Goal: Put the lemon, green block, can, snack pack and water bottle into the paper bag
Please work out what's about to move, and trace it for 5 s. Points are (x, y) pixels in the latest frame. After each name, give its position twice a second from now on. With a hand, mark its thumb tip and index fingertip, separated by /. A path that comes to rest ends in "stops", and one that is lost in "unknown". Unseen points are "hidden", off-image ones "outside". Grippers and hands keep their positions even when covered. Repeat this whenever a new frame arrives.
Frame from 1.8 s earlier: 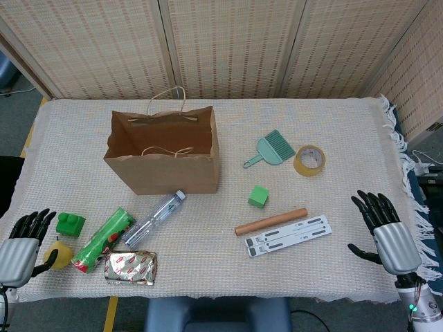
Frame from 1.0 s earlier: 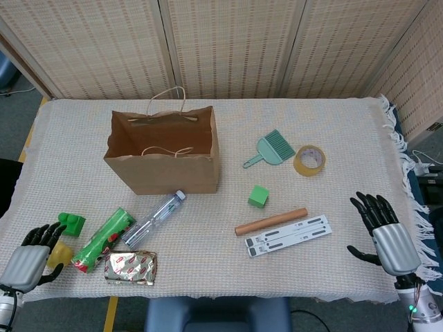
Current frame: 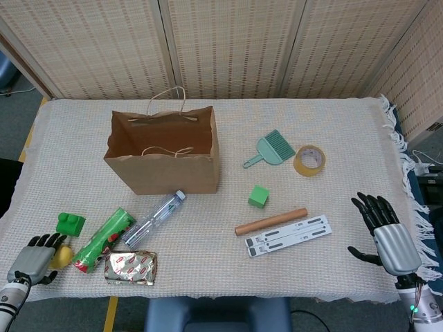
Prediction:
yellow lemon: (58, 255) (55, 253) (48, 238) (44, 175) (121, 133) (166, 136) hidden hidden hidden hidden hidden
left robot hand: (55, 272)/(66, 236) (57, 266)/(65, 237) (55, 247)/(59, 224) (58, 183)/(52, 158) (134, 144)/(132, 116) (175, 148)/(176, 117) (155, 147)/(151, 106) (97, 170)/(99, 143) (67, 214)/(77, 186) (70, 239)/(87, 206) (65, 240)/(85, 210)

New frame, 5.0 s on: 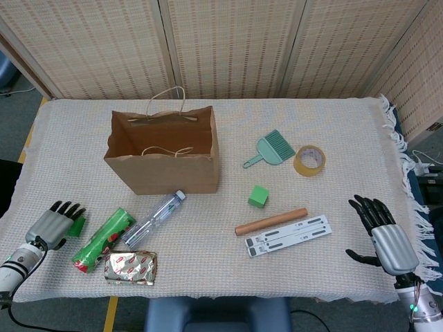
green studded toy block: (71, 225) (71, 224) (64, 225) (46, 203) (58, 159) (94, 121) (138, 145) hidden hidden hidden hidden
left robot hand: (65, 240)/(85, 210) (64, 237)/(84, 207) (58, 233)/(70, 211) (38, 207)/(44, 190) (51, 166)/(49, 148) (87, 130)/(82, 109) (132, 139)/(130, 106) (123, 137)/(123, 109) (72, 160)/(76, 147) (71, 207)/(85, 196) (103, 245)/(116, 240)

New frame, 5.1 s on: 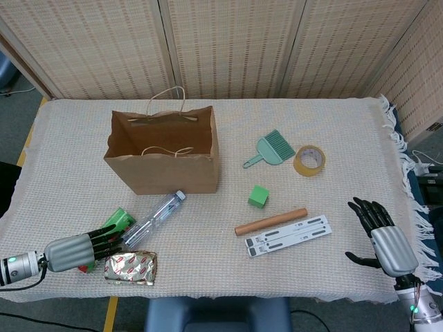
green can with red end: (104, 240) (104, 240) (93, 240) (86, 234) (66, 189) (51, 144) (97, 134) (142, 144) (128, 141) (128, 142) (143, 148)
left robot hand: (109, 252)/(122, 248) (102, 252)/(115, 245) (92, 254)/(107, 245) (83, 248)/(99, 241) (64, 209)/(80, 189) (50, 173)/(58, 130) (106, 151)/(104, 113) (145, 169)/(148, 124) (134, 157)/(127, 114) (135, 157)/(123, 113) (143, 153)/(130, 107)

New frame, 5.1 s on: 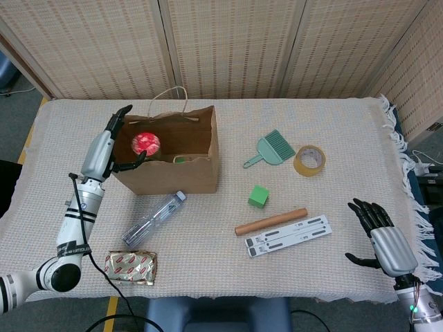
green studded toy block: (181, 163) (176, 157) stops
foil snack pack: (131, 268) (131, 268) (131, 268) (131, 268) (131, 268) (131, 268) (131, 268) (134, 270) (135, 270) (135, 267) (124, 259)
left robot hand: (145, 151)/(132, 106) (113, 147)/(106, 112) (78, 173)/(81, 164) (83, 228)/(96, 215) (109, 263)/(124, 255) (120, 273)/(136, 266) (123, 272)/(136, 262) (129, 278)/(144, 268) (134, 279)/(153, 266) (133, 275)/(156, 257) (125, 266)/(141, 252)

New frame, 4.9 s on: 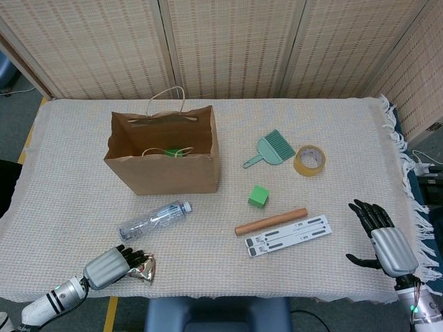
foil snack pack: (130, 265) (101, 235) (69, 178) (118, 136) (156, 128) (169, 137) (170, 143) stops
left robot hand: (132, 272)/(147, 258) (99, 243)/(115, 226) (71, 189)/(69, 162) (119, 148)/(114, 118) (154, 141)/(153, 112) (161, 140)/(159, 103) (118, 146)/(119, 119) (68, 192)/(73, 180) (98, 241)/(98, 203) (125, 241)/(121, 206) (137, 247)/(134, 212)

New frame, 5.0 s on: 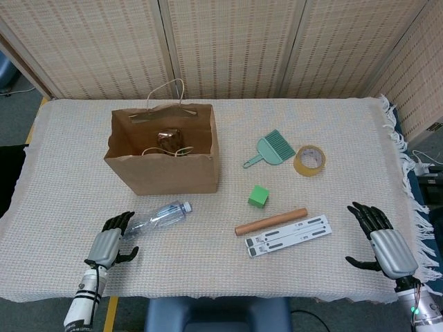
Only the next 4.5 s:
clear plastic water bottle: (154, 221) (154, 221) (154, 221) (123, 211) (45, 192) (55, 148) (125, 127) (161, 142) (164, 149) (166, 155)
left robot hand: (137, 247)/(134, 212) (149, 242)/(147, 208) (152, 238)/(152, 205) (112, 228)/(111, 205) (40, 212)/(31, 193) (49, 170)/(40, 148) (106, 146)/(109, 119) (136, 147)/(149, 123) (118, 153)/(126, 118) (64, 187)/(51, 147)

